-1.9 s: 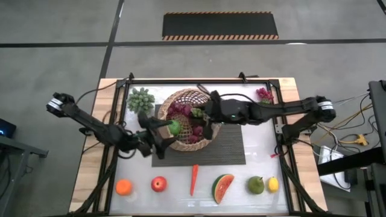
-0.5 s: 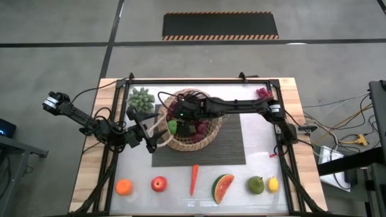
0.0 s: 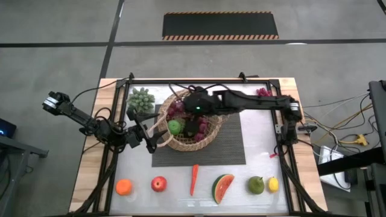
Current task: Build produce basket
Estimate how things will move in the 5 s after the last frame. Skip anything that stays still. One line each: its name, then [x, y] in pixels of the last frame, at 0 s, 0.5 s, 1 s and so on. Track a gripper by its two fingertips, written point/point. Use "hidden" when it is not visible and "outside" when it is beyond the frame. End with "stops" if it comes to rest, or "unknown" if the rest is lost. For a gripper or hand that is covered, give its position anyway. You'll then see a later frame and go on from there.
orange carrot: [194, 179] [194, 179] [194, 179] [194, 179] [194, 179] [193, 180] [192, 185] [189, 172] [188, 122] hidden hidden
robot's left gripper: [160, 115]/[167, 129] [160, 115]/[167, 130] [161, 118]/[167, 134] [162, 122]/[168, 137] stops
robot's right gripper: [183, 118]/[186, 105] [203, 146]/[203, 130] [212, 171]/[205, 159] [203, 178]/[194, 169] [197, 179]/[188, 172] [196, 178]/[192, 174] [194, 180]/[193, 179] [195, 178]/[194, 176] [193, 116]/[193, 114] [198, 103]/[199, 99] [198, 103]/[200, 96]

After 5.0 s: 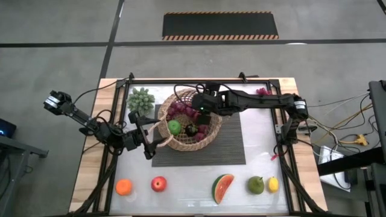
robot's right gripper: [198, 103]/[200, 96] [194, 95]/[197, 88] [208, 73]/[213, 67] [239, 54]/[245, 51] [248, 78]/[258, 74] [255, 92]/[264, 87] [258, 97]/[267, 93] [258, 97]/[265, 94] [259, 100]/[261, 98] [253, 99]/[253, 99] [254, 88]/[258, 86]

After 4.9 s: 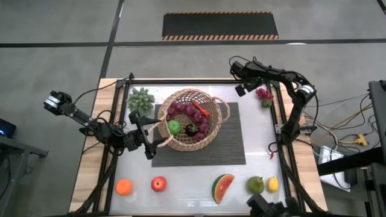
dark mangosteen: [191, 130] [191, 130] [191, 130] [191, 130] [191, 130] [191, 130] [191, 130] [191, 134] [192, 139] stops
small red grape bunch: [265, 97] [265, 97] [264, 96] [262, 97] [257, 93] [245, 85] [219, 89] [195, 117] [187, 130] stops
robot's left gripper: [161, 122]/[167, 137] [161, 122]/[167, 137] [161, 122]/[167, 137] [161, 122]/[167, 137] [161, 122]/[167, 137] [161, 122]/[167, 137] [161, 122]/[167, 137] [158, 120]/[165, 136] [155, 130]/[158, 149] [174, 153]/[176, 171] [161, 181]/[164, 196]
robot's right gripper: [253, 87]/[255, 86] [257, 92]/[264, 88] [258, 99]/[265, 94] [258, 97]/[259, 96] [255, 94]/[256, 93] [245, 77]/[246, 77] [221, 89]/[221, 88] [197, 106]/[199, 100] [203, 112]/[206, 102] [216, 147]/[215, 137] [222, 158]/[219, 149]

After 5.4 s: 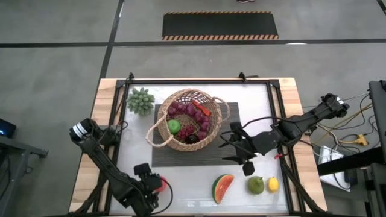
red apple: [159, 184] [159, 183] [173, 160] [186, 137] [194, 115] hidden [171, 117] hidden [171, 117] stops
robot's left gripper: [155, 178]/[158, 191] [155, 177]/[158, 190] [160, 182]/[161, 192] [186, 150]/[186, 162] [186, 103]/[189, 113] [181, 101]/[186, 113] [185, 105]/[188, 118] [195, 134]/[195, 150] [197, 155]/[195, 172] [197, 158]/[195, 175] [194, 159]/[192, 177]
robot's right gripper: [222, 158]/[219, 149] [222, 158]/[219, 149] [222, 158]/[220, 149] [226, 160]/[223, 151] [228, 159]/[225, 150] [228, 159]/[225, 150] [230, 165]/[228, 156] [234, 185]/[230, 176] [227, 194]/[223, 185] [222, 190]/[218, 178] [218, 191]/[214, 183]

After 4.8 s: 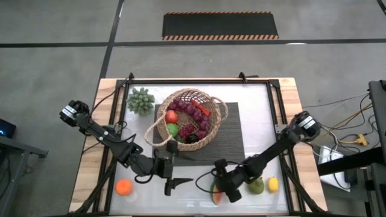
watermelon slice: [220, 189] [219, 191] [216, 194] [197, 169] [183, 125] [185, 107] [187, 101] stops
robot's left gripper: [195, 161]/[193, 179] [193, 156]/[192, 174] [188, 149]/[188, 166] [172, 136]/[174, 153] [161, 128]/[164, 145] [152, 121]/[156, 138] stops
robot's right gripper: [219, 190]/[215, 180] [217, 189]/[215, 185] [216, 190]/[214, 186] [200, 167]/[200, 162] [189, 123]/[190, 120] [192, 102]/[193, 99] [193, 99]/[195, 95] [191, 98]/[194, 92] [189, 97]/[193, 90] stops

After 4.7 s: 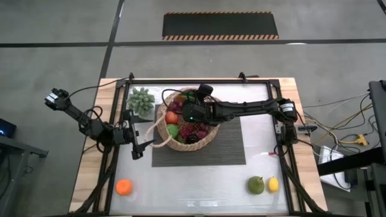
watermelon slice: [188, 99] [188, 100] [187, 101] [185, 110] [186, 120] [187, 123] stops
robot's left gripper: [153, 121]/[156, 138] [153, 121]/[156, 138] [153, 121]/[156, 138] [153, 121]/[156, 138] [157, 125]/[161, 142] [168, 132]/[170, 149] [175, 164]/[172, 182] [164, 170]/[168, 184] [122, 187]/[129, 198] [121, 181]/[129, 193] [119, 184]/[126, 195]
robot's right gripper: [189, 98]/[194, 90] [188, 99]/[192, 91] [188, 101]/[194, 90] [183, 105]/[190, 93] [187, 105]/[193, 92] [197, 140]/[197, 124] [215, 162]/[211, 146] [221, 163]/[217, 147] stops

